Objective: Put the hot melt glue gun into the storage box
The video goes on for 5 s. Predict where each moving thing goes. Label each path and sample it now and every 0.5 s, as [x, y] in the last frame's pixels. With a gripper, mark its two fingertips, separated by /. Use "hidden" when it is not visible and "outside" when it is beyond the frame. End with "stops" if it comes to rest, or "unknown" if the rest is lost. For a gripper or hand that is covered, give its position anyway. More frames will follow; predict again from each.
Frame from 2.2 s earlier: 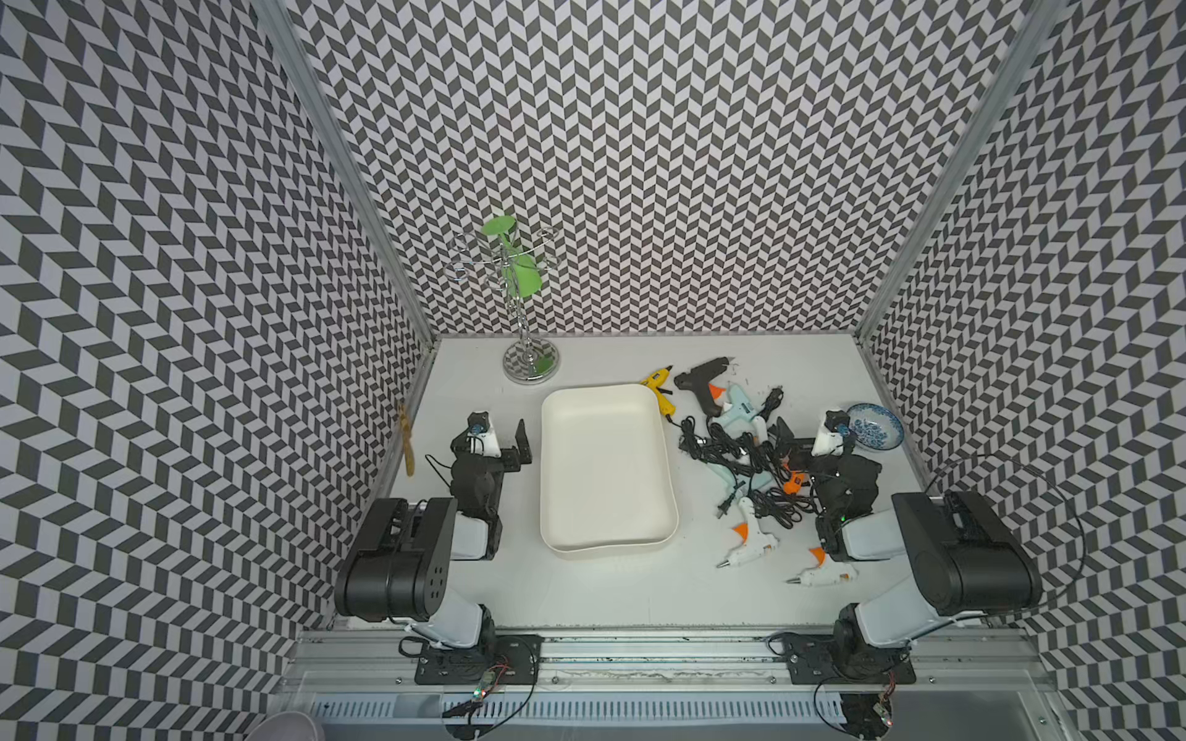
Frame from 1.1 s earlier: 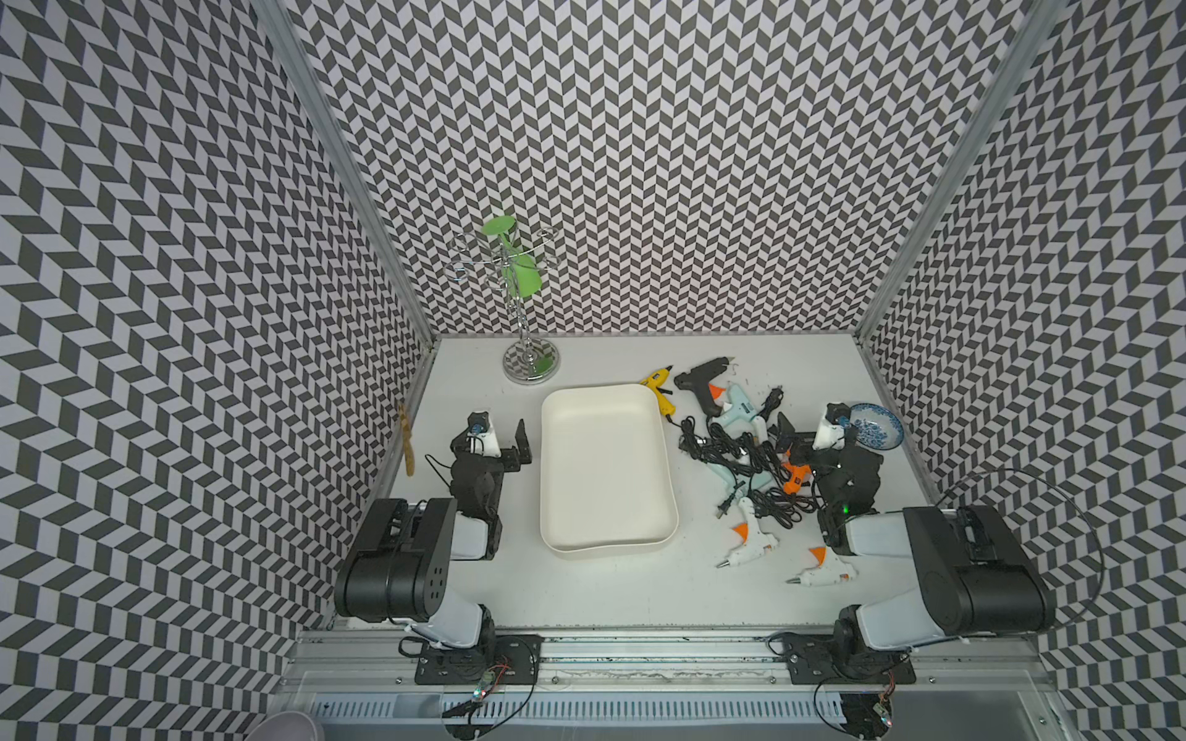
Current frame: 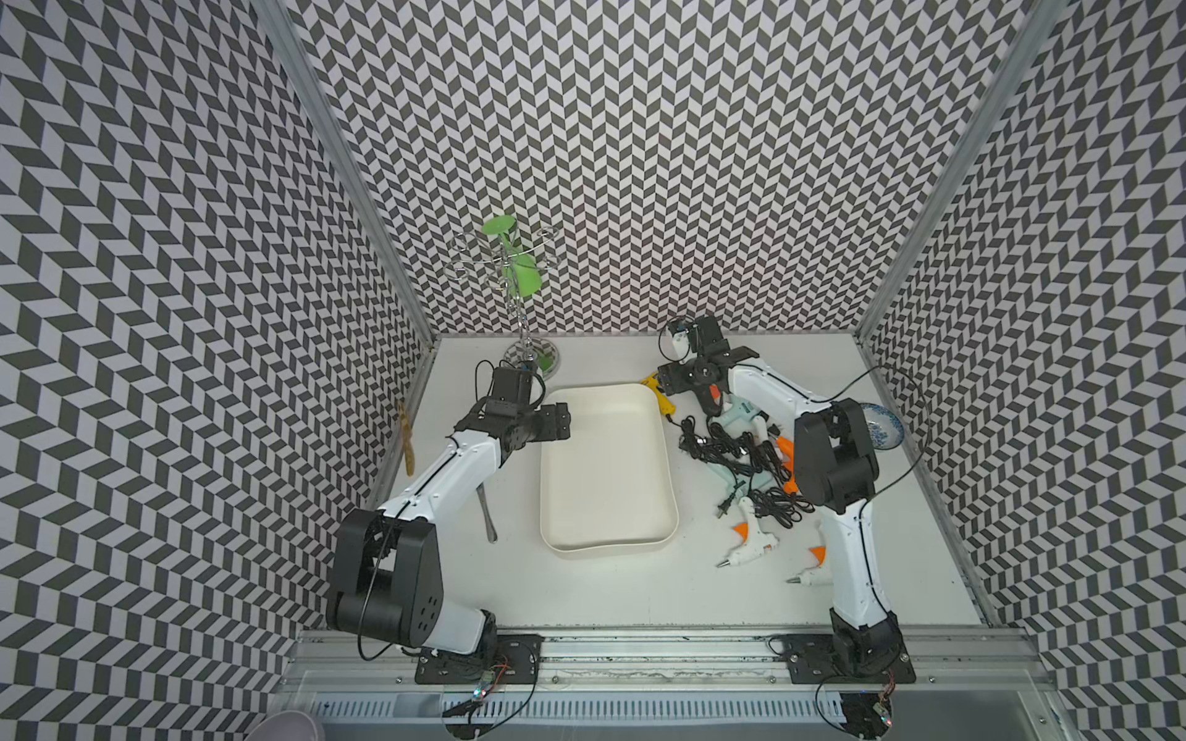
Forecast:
yellow glue gun: [660, 387] [659, 389] [658, 388] [661, 381] [654, 347] [605, 369] [593, 420] [591, 434] stops
robot's left gripper: [531, 422]/[570, 419] [532, 438]/[566, 434] [530, 437]/[563, 434] [530, 436]/[563, 434] [534, 440]/[553, 438] [548, 438]/[555, 436] [556, 432]/[561, 430] [540, 421]/[565, 411] [526, 411]/[556, 403] [530, 431]/[559, 425] [536, 446]/[565, 442]
robot's right gripper: [659, 380]/[689, 370] [650, 400]/[677, 389] [655, 404]/[670, 398] [661, 406]/[673, 401] [659, 366]/[671, 362] [607, 394]/[620, 388] [592, 445]/[605, 439] [600, 461]/[614, 455] [584, 450]/[598, 447] [572, 444]/[605, 440] [637, 377]/[673, 370]

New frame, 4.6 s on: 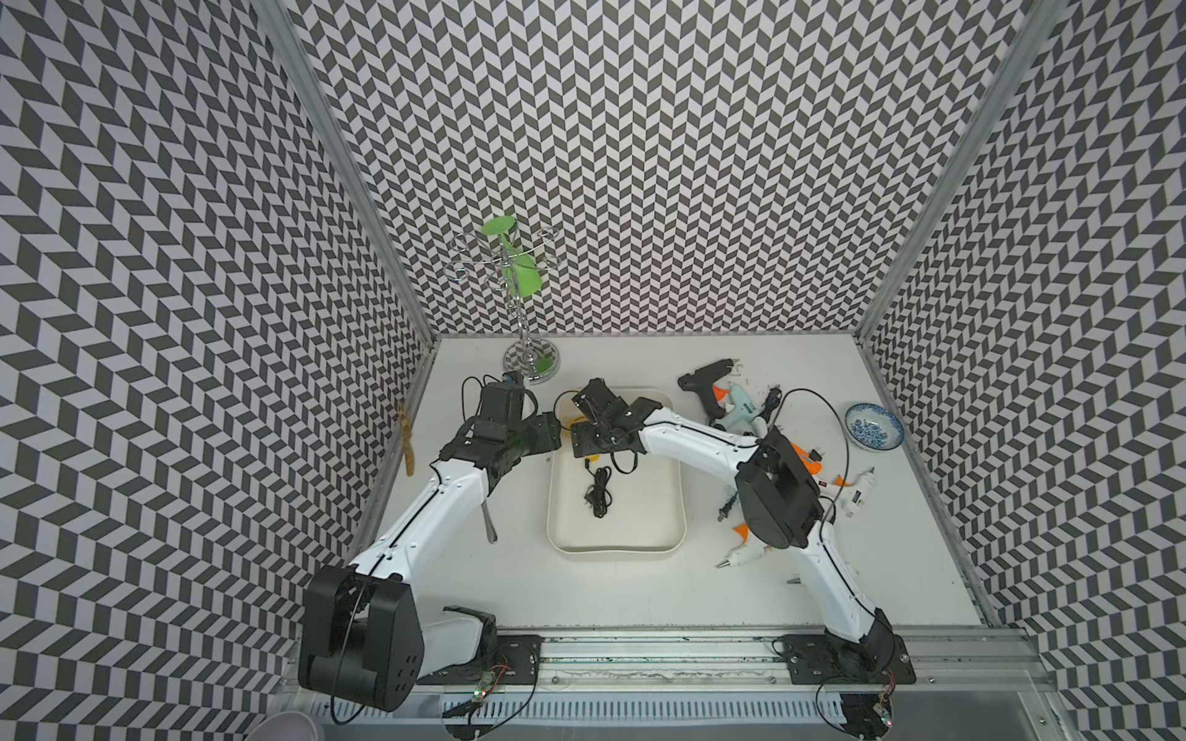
black glue gun: [706, 383] [706, 383] [706, 383] [706, 383] [704, 383] [697, 386] [693, 349] [645, 322] [626, 326] [624, 358] [621, 390]
robot's left gripper: [530, 431]/[560, 425] [538, 448]/[566, 444] [535, 440]/[563, 437] [534, 436]/[562, 433] [534, 436]/[562, 432] [533, 439]/[562, 435] [537, 446]/[562, 442] [552, 450]/[562, 447] [554, 460]/[557, 459] [554, 460]/[557, 458] [554, 450]/[561, 448]
robot's right gripper: [576, 439]/[611, 435] [665, 375]/[699, 369] [680, 407]/[712, 398] [695, 408]/[727, 401] [697, 409]/[721, 403] [691, 410]/[708, 405] [687, 376]/[705, 371] [648, 352]/[668, 344] [628, 368]/[649, 359] [624, 435]/[642, 427] [618, 429]/[635, 421]

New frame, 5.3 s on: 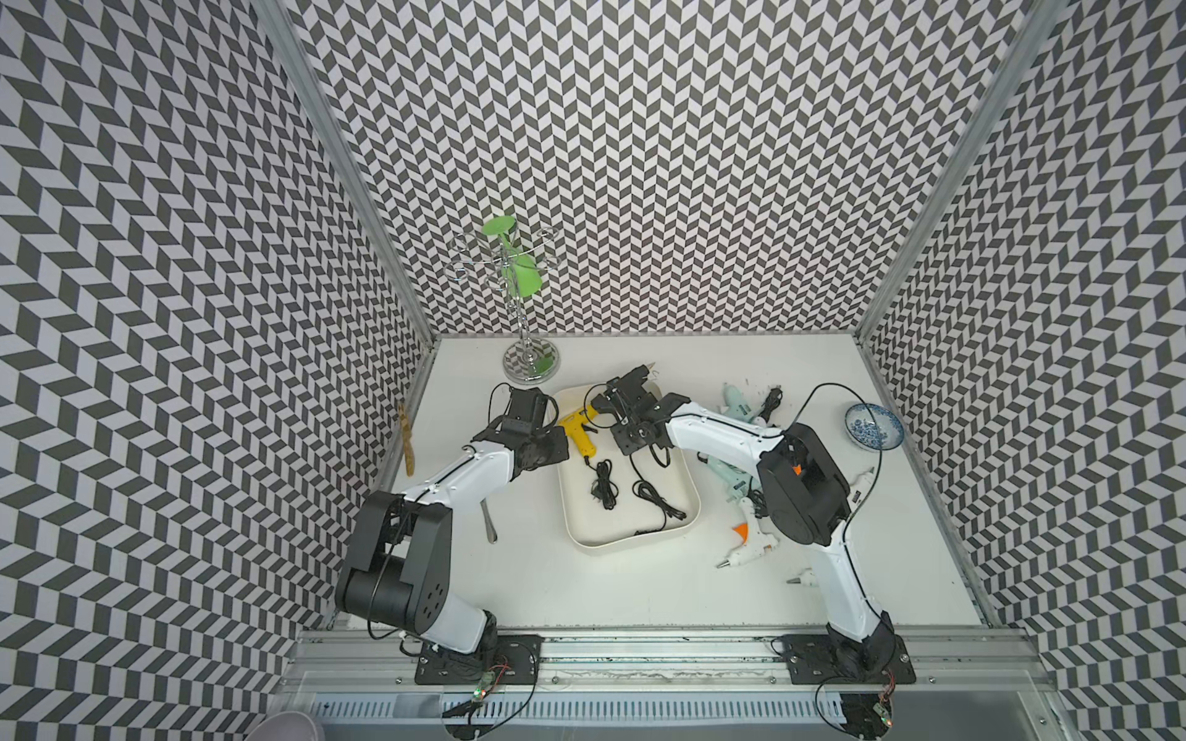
black glue gun: [623, 400] [618, 412] [617, 415] [617, 415] [617, 415] [617, 415] [617, 415] [615, 418] stops
robot's right gripper: [622, 437]/[638, 428] [618, 445]/[642, 432] [615, 426]/[647, 411] [701, 400]/[736, 401] [699, 423]/[732, 426] [653, 393]/[679, 390] [624, 421]/[646, 416] [617, 428]/[635, 426] [612, 427]/[637, 424] [613, 372]/[638, 370] [622, 404]/[642, 403]

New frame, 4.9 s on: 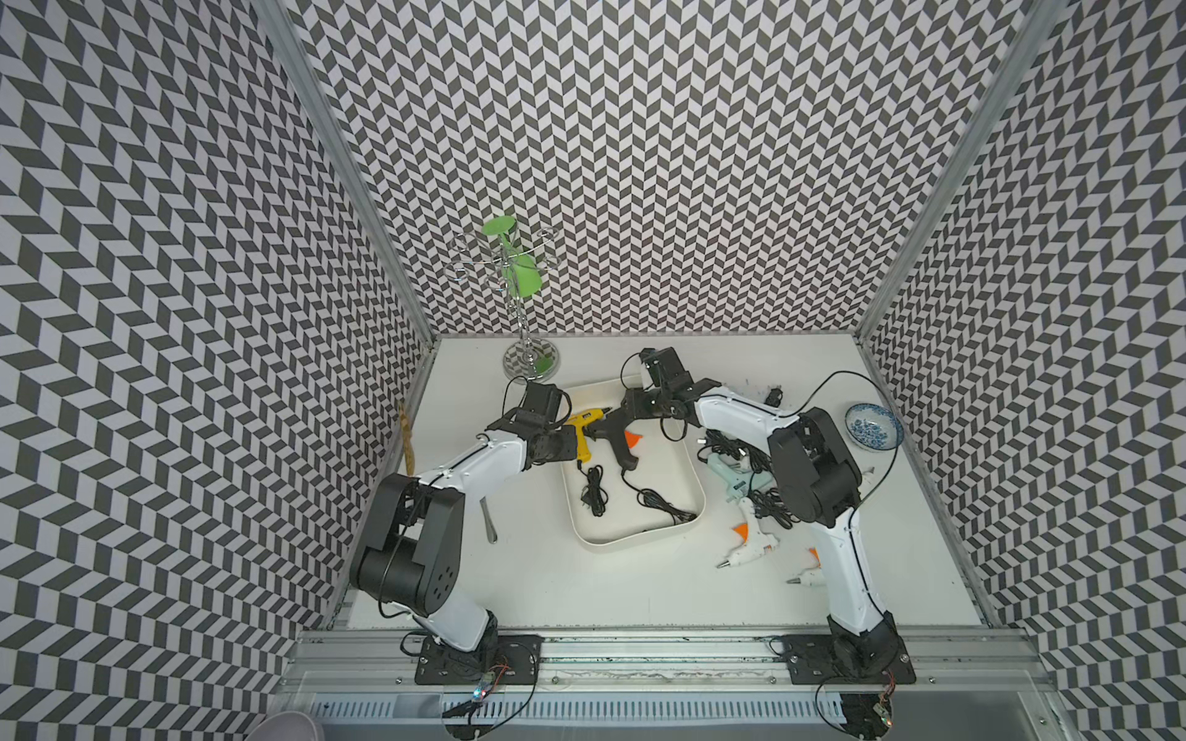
mint glue gun: [738, 408] [738, 408] [738, 408] hidden [704, 391] [703, 351] [649, 350] [637, 396] [637, 405] stops
robot's right gripper: [623, 404]/[642, 403] [640, 367]/[668, 364] [704, 417]/[733, 420] [703, 418]/[729, 422] [706, 413]/[716, 414] [706, 358]/[717, 359] [653, 375]/[664, 375] [637, 419]/[648, 419] [629, 420]/[657, 418] [677, 375]/[710, 375] [763, 450]/[796, 461]

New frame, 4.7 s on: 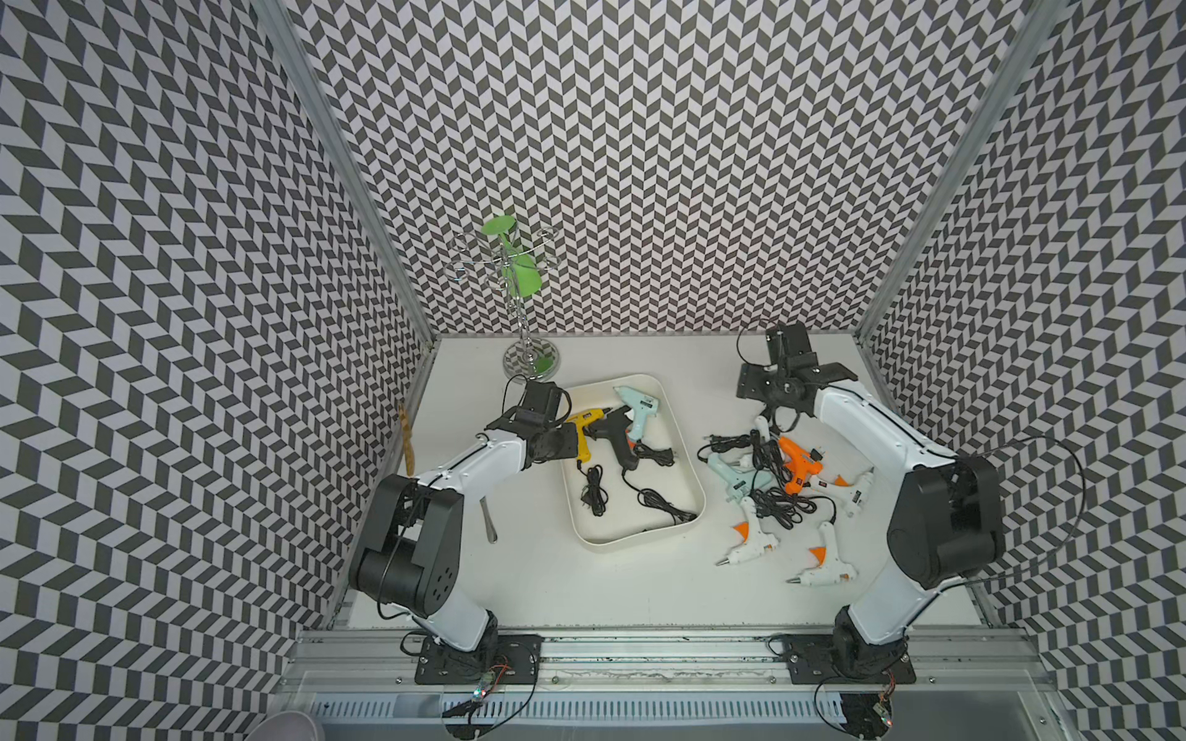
orange glue gun: [797, 463] [797, 463] [795, 462] [790, 458] [789, 402] [746, 357] [662, 371] [646, 416] stops
robot's right gripper: [736, 383]/[769, 390] [770, 450]/[801, 462] [782, 464]/[809, 476] [787, 476]/[795, 480] [798, 407]/[807, 411] [757, 369]/[767, 371] [659, 385]/[668, 385] [656, 444]/[664, 443] [643, 439]/[670, 435] [705, 392]/[736, 395] [798, 446]/[829, 469]

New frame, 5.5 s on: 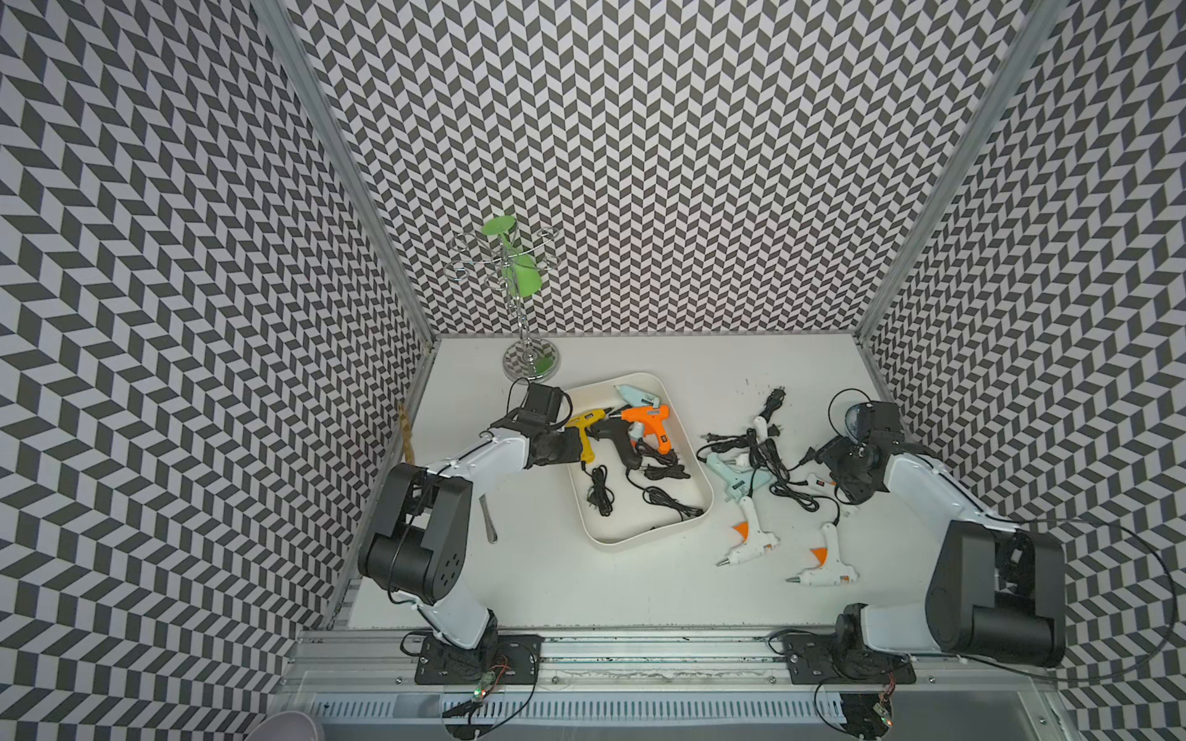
white glue gun with orange trigger: [847, 489] hidden [843, 466] [842, 461] [838, 460] [833, 454] [821, 446] [817, 405] [804, 346] [784, 305] [754, 333]
robot's right gripper: [820, 459]/[844, 486] [808, 472]/[830, 500] [814, 457]/[834, 484] [815, 462]/[833, 481] [818, 471]/[830, 482] [819, 473]/[826, 478] [807, 478]/[816, 484] [811, 434]/[820, 439] [802, 372]/[813, 376] [786, 334]/[798, 336] [744, 346]/[755, 347]

